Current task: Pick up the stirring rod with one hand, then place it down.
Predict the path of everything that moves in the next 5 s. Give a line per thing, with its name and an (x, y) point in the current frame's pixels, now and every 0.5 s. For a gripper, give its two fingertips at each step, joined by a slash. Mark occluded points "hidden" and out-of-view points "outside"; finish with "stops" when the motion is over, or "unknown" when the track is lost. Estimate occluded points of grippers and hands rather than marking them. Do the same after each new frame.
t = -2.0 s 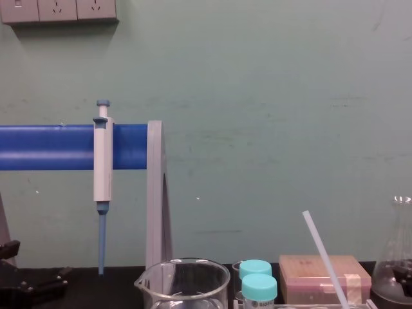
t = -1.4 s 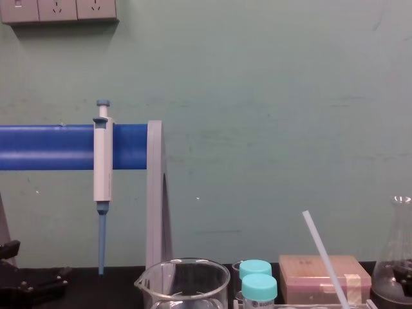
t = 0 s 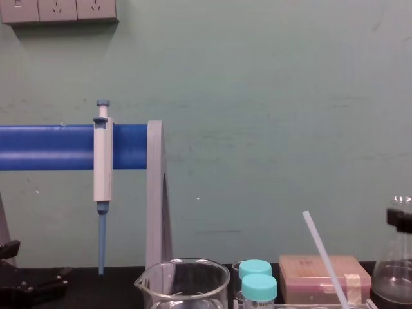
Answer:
translucent white stirring rod: (342, 299) (342, 299) (342, 299) (342, 299) (342, 299) (342, 299) (347, 279) (353, 259) (360, 219) (367, 152) (365, 120)
right gripper: (388, 217)/(411, 212) (335, 211)/(372, 203) (303, 255)/(337, 237) (292, 280)/(327, 257) (294, 276)/(323, 257) (302, 270)/(315, 260) (315, 247)/(325, 238) (327, 223)/(335, 217) (338, 181)/(345, 176) (348, 115)/(355, 111) (347, 84)/(356, 80)

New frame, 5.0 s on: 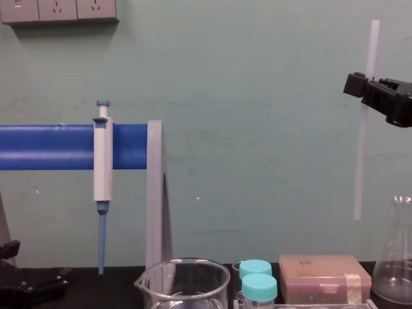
translucent white stirring rod: (365, 120) (362, 124) (360, 126) (361, 126) (361, 126) (361, 127) (362, 127) (361, 127) (361, 142) (361, 175) (361, 217)
right gripper: (347, 84)/(356, 80) (344, 88)/(352, 84) (342, 90)/(350, 86) (343, 91)/(351, 87) (343, 91)/(351, 87) (343, 92)/(351, 88) (344, 91)/(352, 87) (343, 92)/(352, 88) (342, 107)/(350, 103) (340, 140)/(347, 136) (339, 181)/(346, 176)

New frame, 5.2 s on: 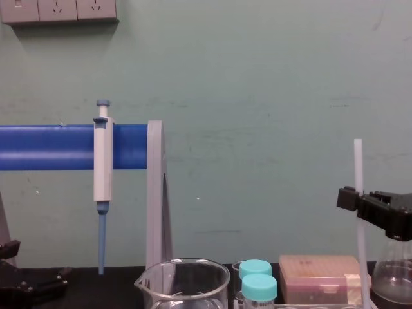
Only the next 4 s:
translucent white stirring rod: (362, 236) (360, 250) (357, 264) (355, 283) (354, 290) (349, 291) (348, 297) stops
right gripper: (339, 199)/(346, 194) (338, 212)/(345, 208) (336, 226)/(343, 221) (333, 247)/(340, 241) (332, 254)/(339, 249) (321, 256)/(341, 244) (331, 227)/(364, 213) (355, 235)/(379, 222) (387, 268)/(389, 258)

